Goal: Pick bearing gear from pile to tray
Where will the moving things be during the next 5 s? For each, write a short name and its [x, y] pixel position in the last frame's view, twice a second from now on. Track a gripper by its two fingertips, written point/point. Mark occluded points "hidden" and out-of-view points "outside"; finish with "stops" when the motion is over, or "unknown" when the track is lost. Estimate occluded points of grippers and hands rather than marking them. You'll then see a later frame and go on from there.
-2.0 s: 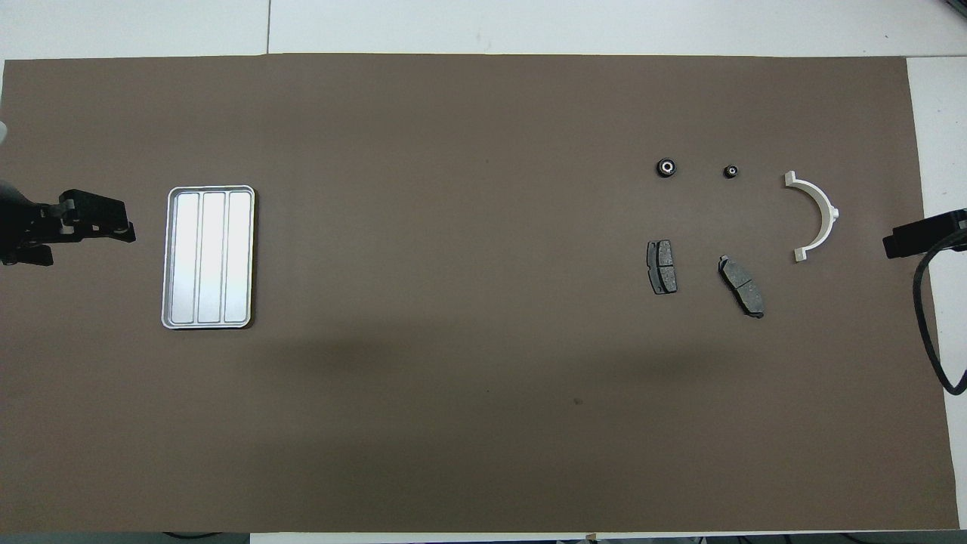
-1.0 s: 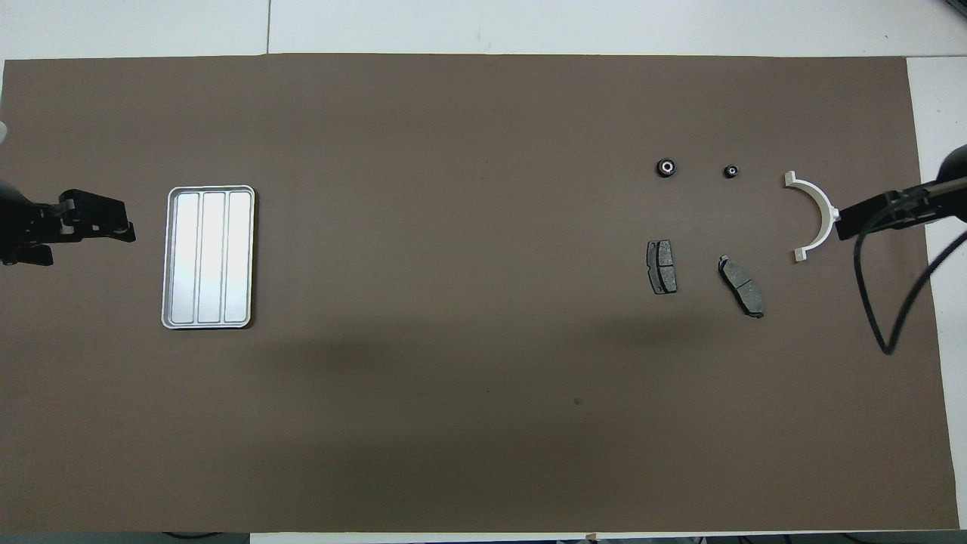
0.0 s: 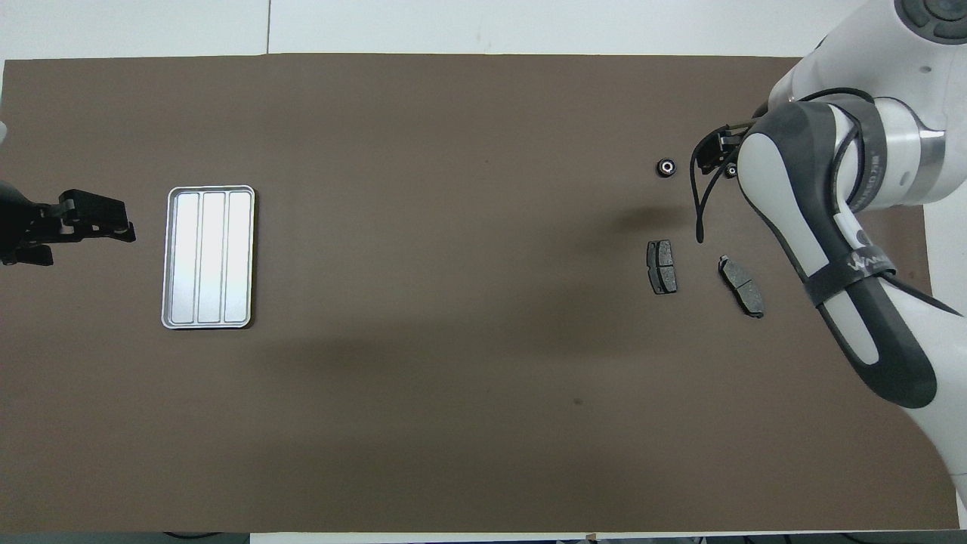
robot's right gripper: [751, 157]/[692, 165] [716, 158]/[664, 162] [689, 157]/[638, 161] [692, 154]/[641, 158] [686, 155]/[645, 159] [685, 164]/[645, 166] [680, 169]/[654, 171] [675, 172]/[656, 173] [632, 174]/[612, 174] [535, 207]/[516, 200] [442, 254]/[425, 243]

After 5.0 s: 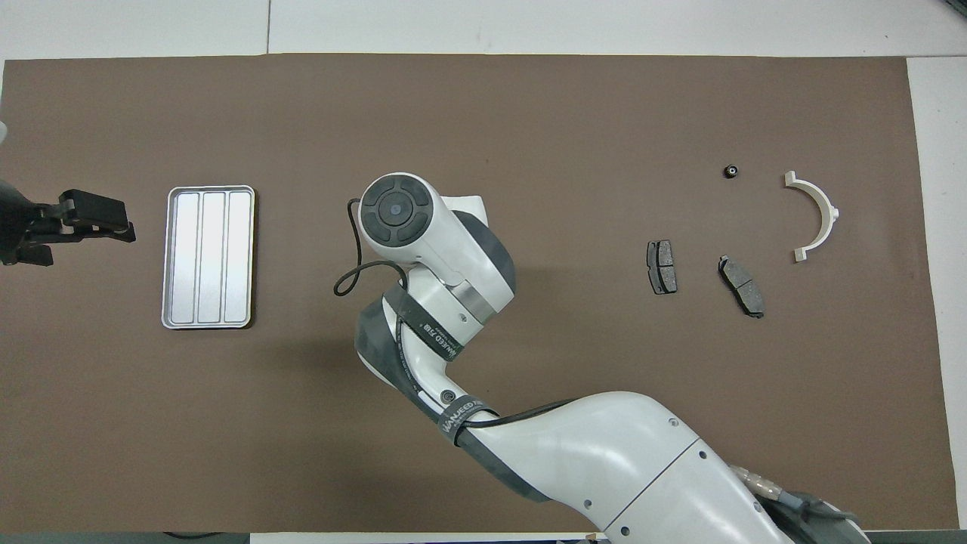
robot's left gripper: [124, 231]/[46, 254] [124, 231]/[46, 254] [124, 231]/[46, 254] [124, 231]/[46, 254] [127, 231]/[50, 256] [270, 223]/[203, 253] [394, 226]/[340, 250] [418, 236]/[371, 260] [435, 253]/[389, 278] [432, 257]/[394, 279] [420, 262]/[404, 272]
robot's right gripper: [441, 254]/[425, 243] [421, 277]/[406, 265] [424, 278]/[403, 261] [526, 213]/[475, 185] [640, 168]/[584, 154] [733, 142]/[675, 149] [749, 131]/[694, 144] [755, 130]/[703, 144] [753, 142]/[702, 156] [756, 153]/[706, 166] [751, 160]/[710, 171]

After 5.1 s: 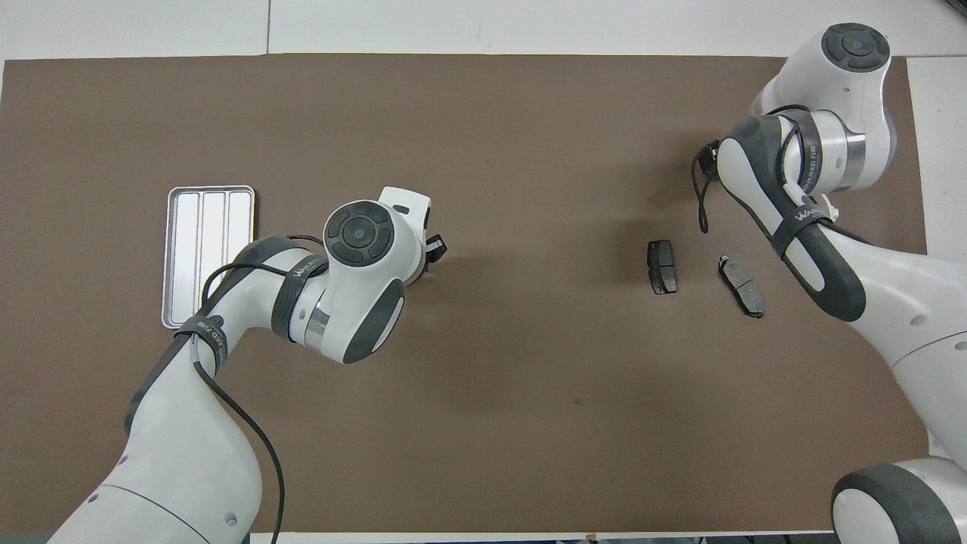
larger black bearing gear: hidden hidden [247, 256] [202, 269] [210, 283] stops
robot's left gripper: [420, 262]/[404, 272] [370, 251]/[352, 260] [232, 252]/[211, 256] [202, 264]/[181, 265] [214, 280]/[194, 281] [217, 283]/[198, 284] [221, 284]/[197, 285] [219, 261]/[165, 265] [210, 242]/[154, 248] [211, 240]/[155, 247] [224, 229]/[168, 240]
robot's right gripper: [750, 162]/[711, 173] [743, 171]/[717, 177] [746, 177]/[734, 180] [747, 182]/[736, 186] [708, 178]/[695, 181] [590, 191]/[577, 189] [457, 235]/[446, 228] [422, 258]/[412, 250] [418, 262]/[409, 255] [418, 264]/[408, 256] [447, 245]/[407, 211]

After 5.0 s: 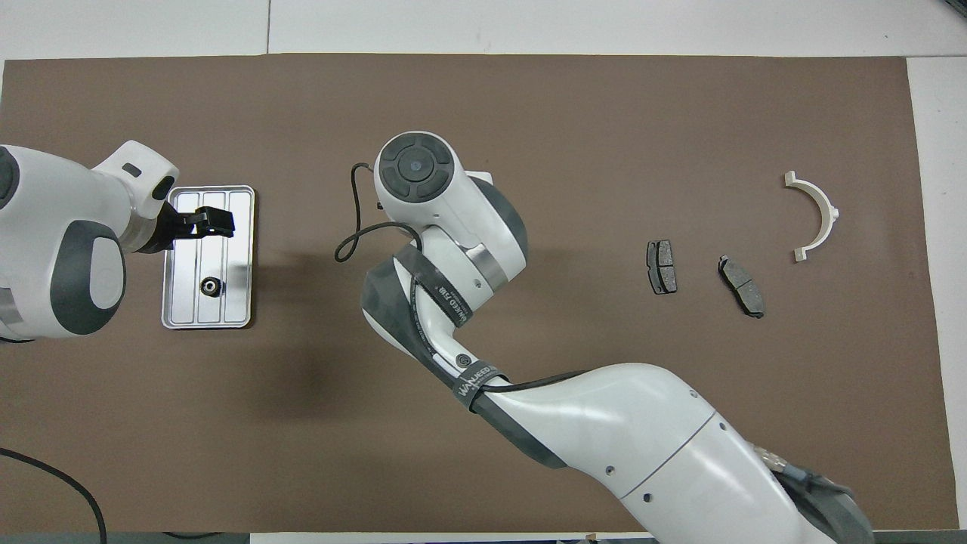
smaller black bearing gear: hidden [417, 252] [417, 252] [417, 252] hidden hidden [316, 225] [244, 221] [205, 223] [216, 230] [215, 234]
robot's left gripper: [224, 228]/[168, 240] [346, 216]/[293, 238] [430, 222]/[382, 245] [433, 234]/[392, 254] [432, 241]/[400, 257] [420, 247]/[409, 253] [360, 226]/[347, 232] [200, 217]/[185, 221] [216, 217]/[202, 220] [217, 227]/[203, 229] [222, 231]/[205, 233]
robot's right gripper: [448, 245]/[408, 210] [589, 174]/[521, 154] [776, 153]/[690, 147] [932, 159]/[839, 161] [961, 193]/[870, 193] [946, 197]/[858, 196] [947, 200]/[859, 200] [944, 208]/[856, 208] stops

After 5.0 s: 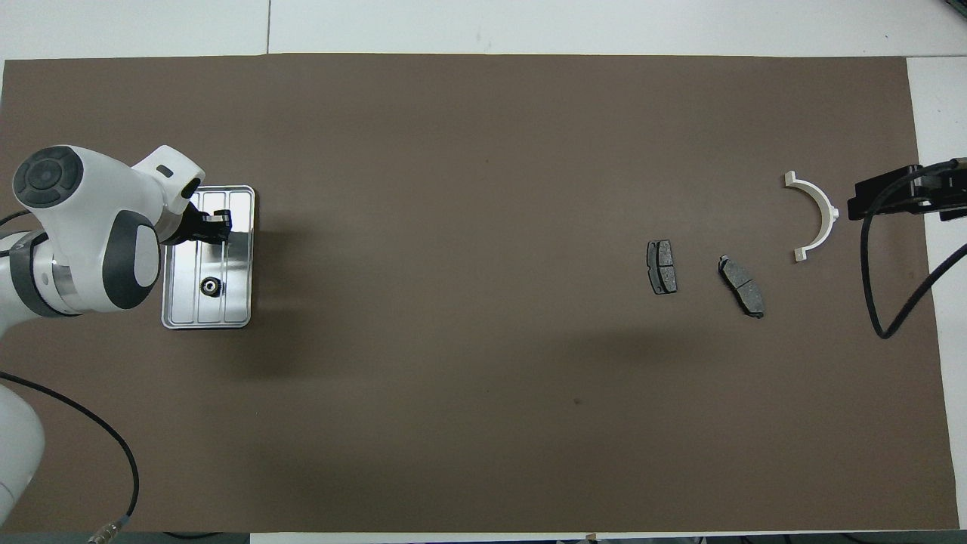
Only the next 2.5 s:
robot's left gripper: [222, 231]/[205, 233] [192, 218]/[133, 229] [116, 251]/[42, 267] [119, 258]/[44, 273] [126, 256]/[48, 268] [123, 250]/[45, 258]

